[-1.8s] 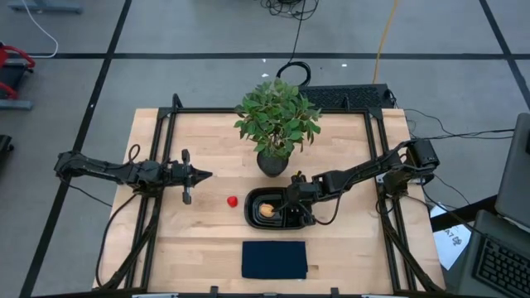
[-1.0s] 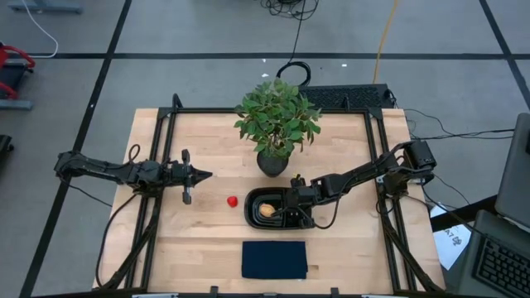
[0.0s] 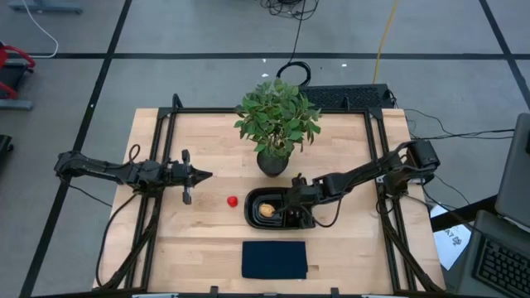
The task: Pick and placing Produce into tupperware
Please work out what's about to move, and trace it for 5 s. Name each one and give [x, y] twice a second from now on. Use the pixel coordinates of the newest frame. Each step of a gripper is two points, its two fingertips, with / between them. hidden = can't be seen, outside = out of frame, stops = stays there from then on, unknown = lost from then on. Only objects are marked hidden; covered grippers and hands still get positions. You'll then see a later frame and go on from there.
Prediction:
robot's left gripper: [212, 175]/[212, 175] [212, 175]/[212, 175] [212, 175]/[212, 175] [212, 175]/[212, 175] [212, 175]/[212, 175] [212, 175]/[212, 175] [212, 175]/[212, 175] [212, 175]/[212, 175] [212, 176]/[212, 176] [214, 176]/[214, 176] [226, 182]/[226, 182]
robot's right gripper: [292, 213]/[290, 203] [291, 210]/[290, 205] [290, 200]/[290, 200] [304, 177]/[304, 177] [319, 173]/[319, 173] [326, 169]/[326, 169] [327, 175]/[327, 175] stops

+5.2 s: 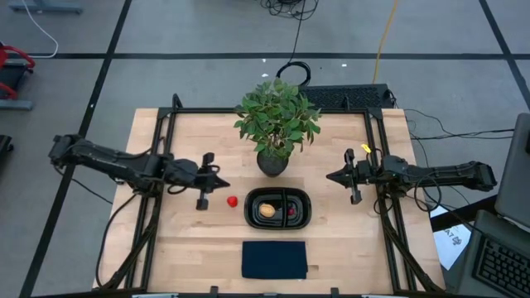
robot's left gripper: [230, 185]/[230, 185] [232, 188]/[232, 188] [233, 190]/[233, 190] [237, 187]/[234, 194] [241, 188]/[234, 206] [238, 191]/[232, 210] stops

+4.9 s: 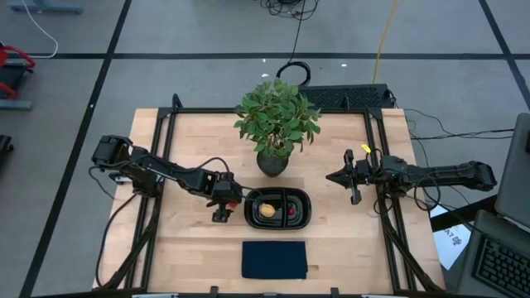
red strawberry: [232, 201] [232, 201] [232, 201] hidden hidden hidden [252, 192] [252, 192] [254, 192] [267, 194] [277, 200]
robot's left gripper: [235, 193]/[232, 211] [235, 196]/[233, 208] [235, 198]/[234, 205] [236, 192]/[234, 200] [246, 183]/[244, 192] [243, 178]/[241, 187] [251, 185]/[249, 194] [254, 187]/[252, 196] [255, 186]/[253, 196] [270, 189]/[268, 198] [280, 195]/[278, 204]

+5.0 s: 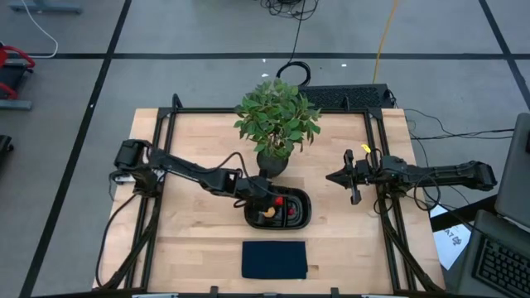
robot's left gripper: [280, 195]/[278, 204] [281, 196]/[279, 205] [279, 196]/[277, 205] [278, 199]/[276, 208] [280, 196]/[277, 209] [270, 182]/[269, 189] [247, 177]/[247, 177] [228, 172]/[228, 172] [210, 165]/[210, 165] [208, 171]/[208, 171] [206, 176]/[206, 176]

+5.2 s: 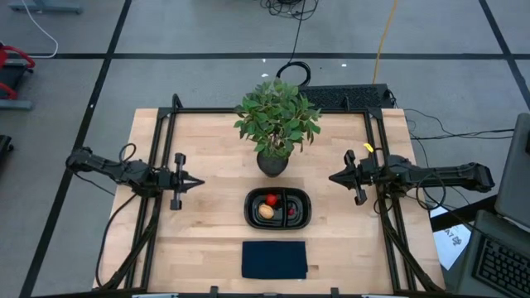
robot's left gripper: [204, 183]/[204, 183] [204, 180]/[204, 180] [204, 180]/[204, 180] [204, 180]/[204, 180] [204, 179]/[204, 179] [204, 179]/[204, 179] [204, 179]/[204, 179] [205, 172]/[205, 172] stops

